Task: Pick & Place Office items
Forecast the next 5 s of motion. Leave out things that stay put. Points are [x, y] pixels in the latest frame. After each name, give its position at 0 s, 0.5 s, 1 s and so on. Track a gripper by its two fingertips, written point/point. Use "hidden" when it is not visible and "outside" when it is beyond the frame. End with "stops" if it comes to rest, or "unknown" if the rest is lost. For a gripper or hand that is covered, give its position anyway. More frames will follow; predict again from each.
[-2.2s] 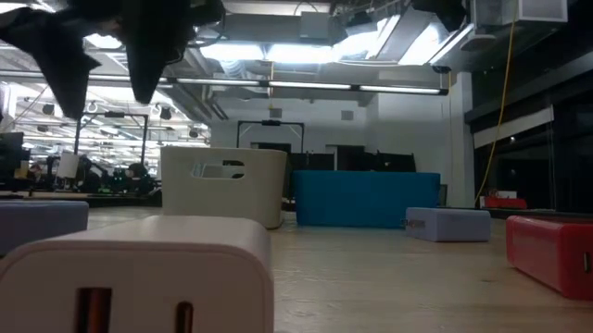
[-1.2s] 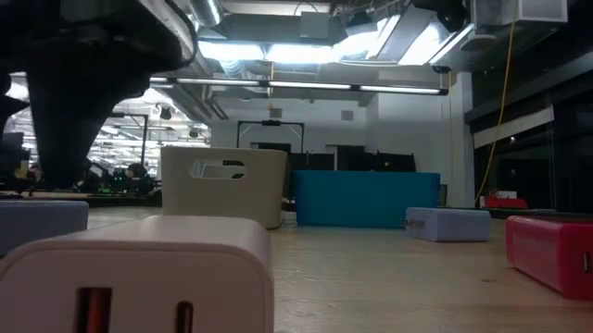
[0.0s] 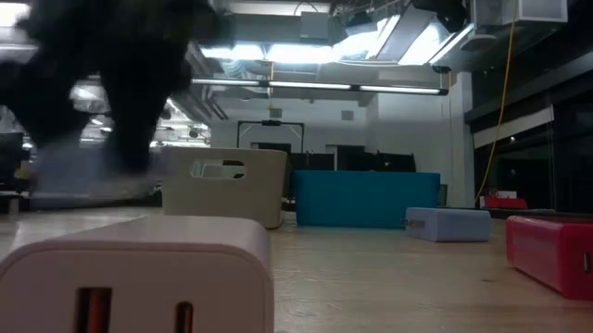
blue-grey charger: [95, 173] hidden [288, 25] [317, 66] [346, 106] [343, 114] [341, 122] hidden hidden hidden hidden
left gripper: [57, 162]/[130, 176] outside [273, 35]/[304, 14] [306, 73]/[332, 54] [338, 111]/[359, 94] [336, 119]/[357, 103] [334, 127]/[355, 112] [337, 129]/[356, 111] [341, 130]/[358, 107] [343, 130]/[359, 105] outside
right gripper: [414, 7]/[452, 31] [413, 8]/[451, 31] [408, 11]/[447, 35] outside outside outside [442, 20]/[491, 44] [443, 14]/[492, 41] [444, 7]/[492, 37] [439, 2]/[485, 33] [426, 1]/[465, 28]

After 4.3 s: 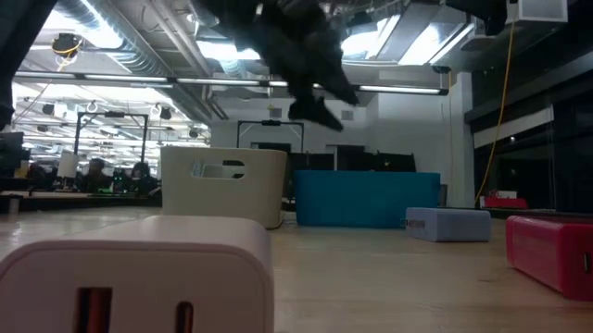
right gripper: [445, 3]/[493, 35] [432, 2]/[473, 30] [418, 1]/[453, 25] [400, 3]/[432, 25] [362, 19]/[407, 51] [370, 65]/[418, 87] [408, 131]/[454, 129] [431, 184]/[475, 169] [428, 205]/[471, 192] [414, 193]/[451, 177] [414, 192]/[446, 178]

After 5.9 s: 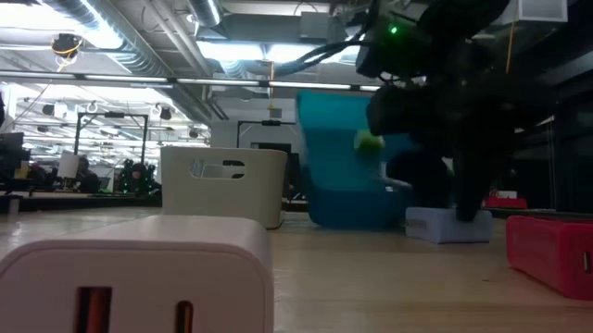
blue-grey charger: [448, 225] [455, 226] [455, 226] [456, 226] [460, 226] [465, 226] [469, 226] [446, 170] [379, 108] [359, 124] hidden
teal plastic bin: [369, 162] [373, 179] [374, 199] [373, 199] [373, 199] [373, 198] [373, 196] [377, 194] [380, 199] stops
right gripper: [437, 224]/[465, 222] [435, 214]/[464, 208] [400, 184]/[430, 165] [427, 203]/[462, 196] [431, 214]/[462, 208] [437, 224]/[463, 221] [447, 234]/[467, 236] [426, 171]/[445, 176] [368, 105]/[372, 112] [356, 129]/[351, 135] [352, 127]/[346, 133]

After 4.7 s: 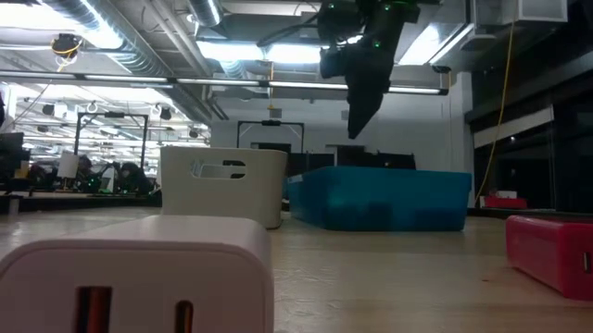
blue-grey charger: hidden hidden hidden hidden hidden hidden [5, 141] [184, 91] [321, 83] [348, 127] [371, 162]
left gripper: outside outside outside [0, 42]/[20, 31] outside outside [0, 148]/[14, 139] [175, 100]/[199, 90] [306, 96]/[334, 86] [331, 141]/[353, 133] [352, 173]/[371, 164]
right gripper: [358, 131]/[351, 139] [348, 124]/[342, 130] [340, 96]/[335, 100] [335, 77]/[330, 79] [333, 74]/[327, 75] [331, 73]/[326, 74] outside outside outside outside outside

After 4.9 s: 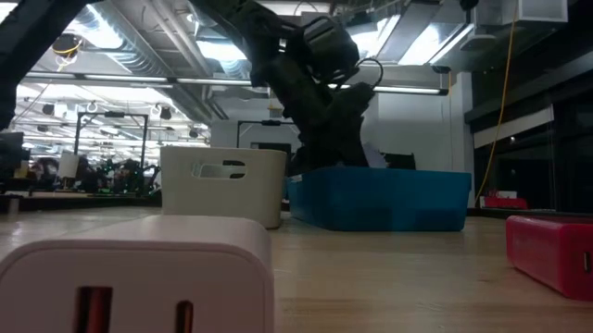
pink charger: [139, 291] [139, 291] [139, 291] [139, 291] [139, 291] [139, 291] [139, 291] [167, 232] [332, 262] [435, 298] [435, 298]
left gripper: [350, 178]/[369, 171] [359, 153]/[381, 133] [255, 0]/[302, 27] [116, 26]/[241, 80] [261, 120]/[276, 148] [255, 146]/[269, 150] [165, 117]/[185, 93] [166, 139]/[199, 135] [136, 259]/[193, 219] [221, 251]/[258, 219] [172, 193]/[345, 223]

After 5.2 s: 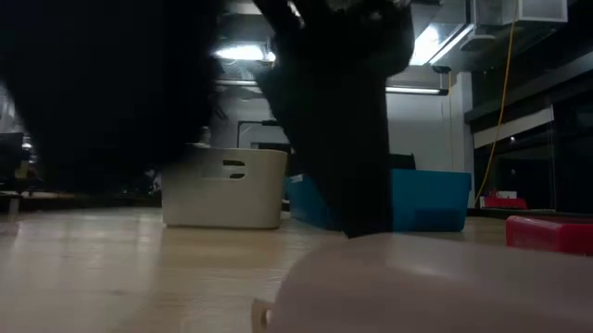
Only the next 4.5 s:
pink charger: [435, 298] [459, 245] [454, 236] [502, 263] [551, 291] [557, 144] [458, 130] [408, 159] [385, 169] hidden
red multi-port charger: [563, 256] hidden hidden hidden hidden [554, 243] stops
left gripper: [93, 190]/[371, 245] [445, 328]/[389, 259] [176, 331]/[320, 268] [363, 318]/[414, 272] [551, 304]/[509, 277] [554, 147]/[519, 145] [443, 130]/[431, 128] [400, 158]/[389, 161] [380, 168]/[363, 173] [367, 122]/[340, 127]

